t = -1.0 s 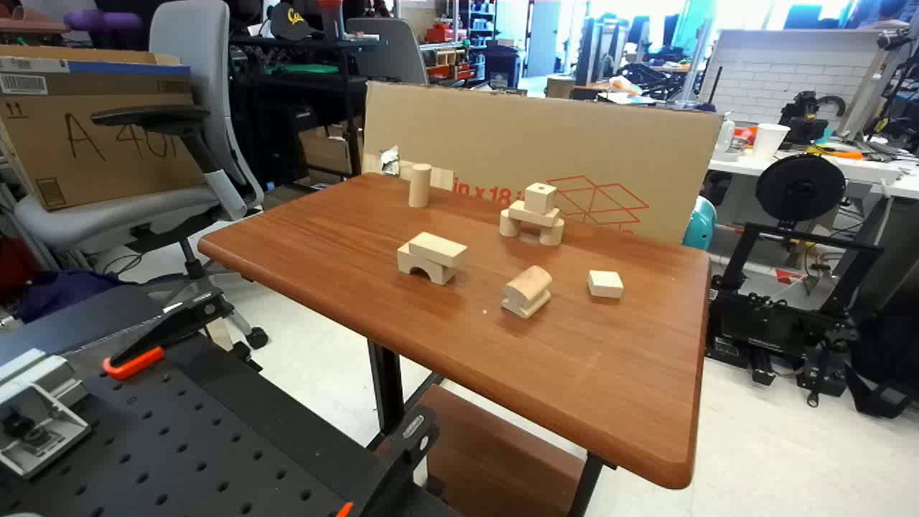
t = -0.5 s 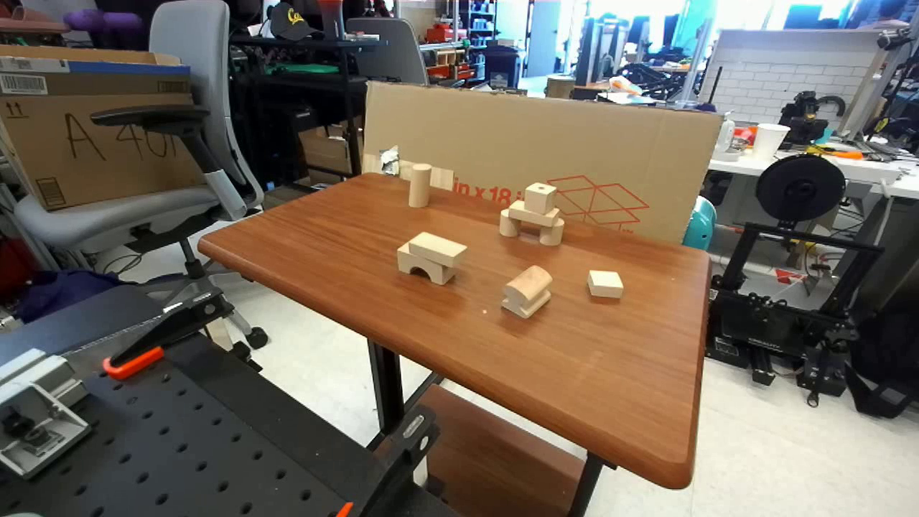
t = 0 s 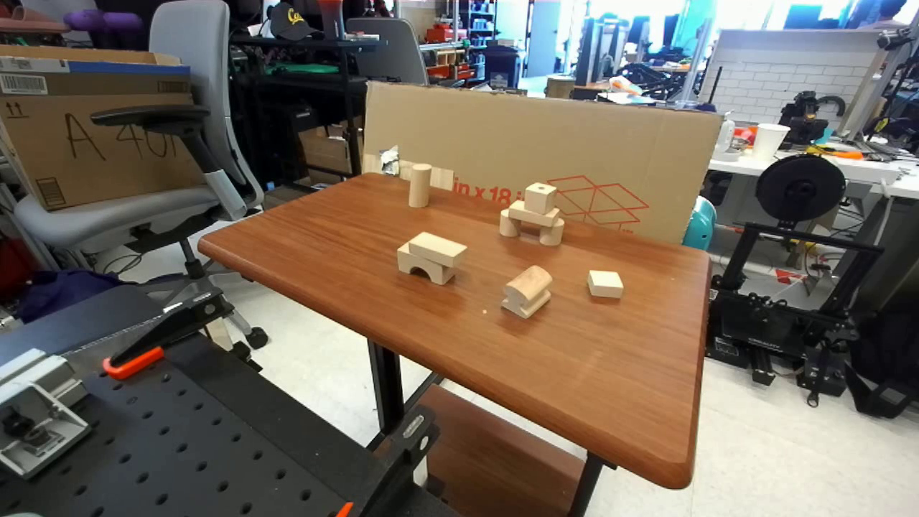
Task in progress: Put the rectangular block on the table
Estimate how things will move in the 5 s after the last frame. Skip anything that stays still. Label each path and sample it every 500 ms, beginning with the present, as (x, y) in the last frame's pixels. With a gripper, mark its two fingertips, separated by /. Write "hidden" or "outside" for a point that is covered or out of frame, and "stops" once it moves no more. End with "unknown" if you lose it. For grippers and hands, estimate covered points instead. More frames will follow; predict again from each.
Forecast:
gripper: outside outside outside (469, 0)/(375, 17) (482, 112)/(394, 111) (472, 175)/(394, 164) (477, 210)/(404, 197) (483, 236)/(412, 220) (479, 248)/(408, 232) (466, 257)/(405, 244) (459, 256)/(409, 245)

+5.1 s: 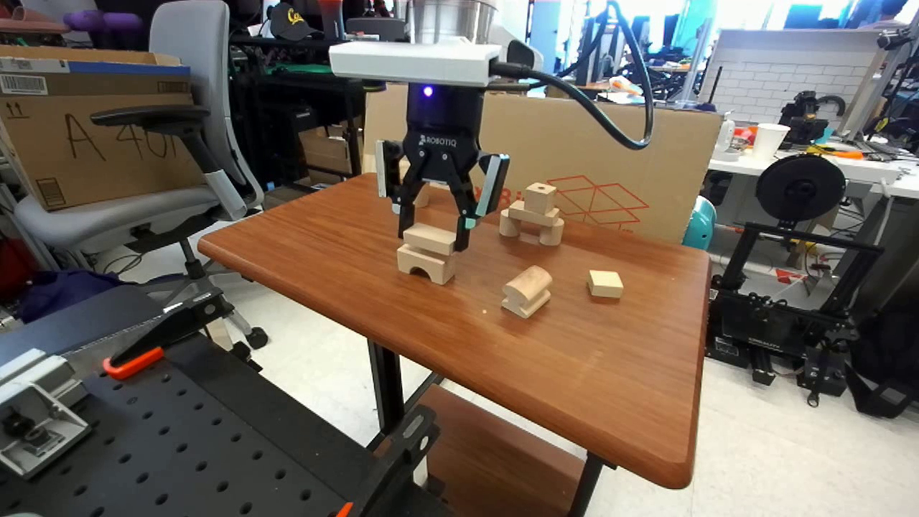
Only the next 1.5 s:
rectangular wooden block: (431, 240) (405, 226) (379, 213) (384, 219)
gripper: (458, 249)/(408, 238) (428, 204)/(386, 198) (400, 220)/(365, 214) (408, 225)/(368, 219)

